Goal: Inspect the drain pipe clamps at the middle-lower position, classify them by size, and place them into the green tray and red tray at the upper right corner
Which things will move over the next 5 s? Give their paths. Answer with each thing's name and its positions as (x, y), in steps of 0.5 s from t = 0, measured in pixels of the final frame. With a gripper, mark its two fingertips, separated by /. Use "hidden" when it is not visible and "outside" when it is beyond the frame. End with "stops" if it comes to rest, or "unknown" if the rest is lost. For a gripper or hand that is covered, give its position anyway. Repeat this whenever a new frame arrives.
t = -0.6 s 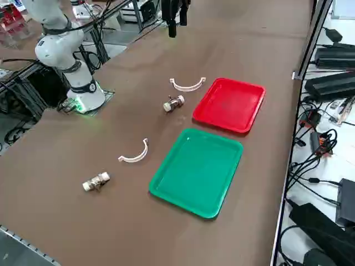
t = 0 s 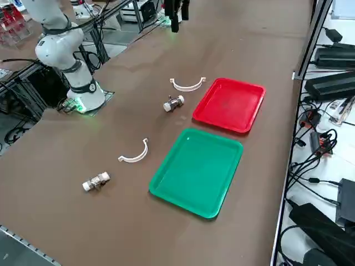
large white curved pipe clamp: (188, 86) (188, 86) (188, 86) (188, 86) (188, 86) (188, 86) (191, 87) (203, 88) (214, 89) (224, 92) (229, 104)
gripper: (175, 32)/(186, 20) (180, 39)/(186, 28) (183, 65)/(185, 55) (184, 84)/(186, 76) (188, 91)/(189, 85) (189, 91)/(190, 87) (190, 91)/(190, 90) (197, 78)/(197, 78) (206, 76)/(207, 75) (219, 99)/(220, 98) (226, 111)/(230, 104)

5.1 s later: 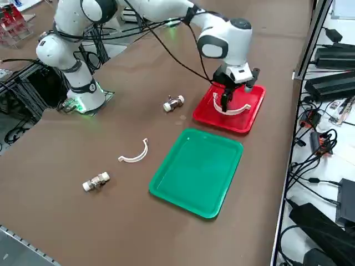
small white curved pipe clamp: (135, 153) (135, 153) (135, 153) (135, 153) (135, 152) (134, 151) (148, 153) (167, 155) (187, 158) (193, 161) (195, 163)
gripper: (224, 111)/(229, 101) (202, 112)/(206, 97) (169, 134)/(168, 118) (148, 154)/(142, 138) (141, 160)/(134, 146) (140, 158)/(137, 151) (141, 154)/(140, 153) (154, 149)/(154, 147) (193, 162)/(192, 161) (200, 166)/(197, 154) (207, 130)/(206, 111)

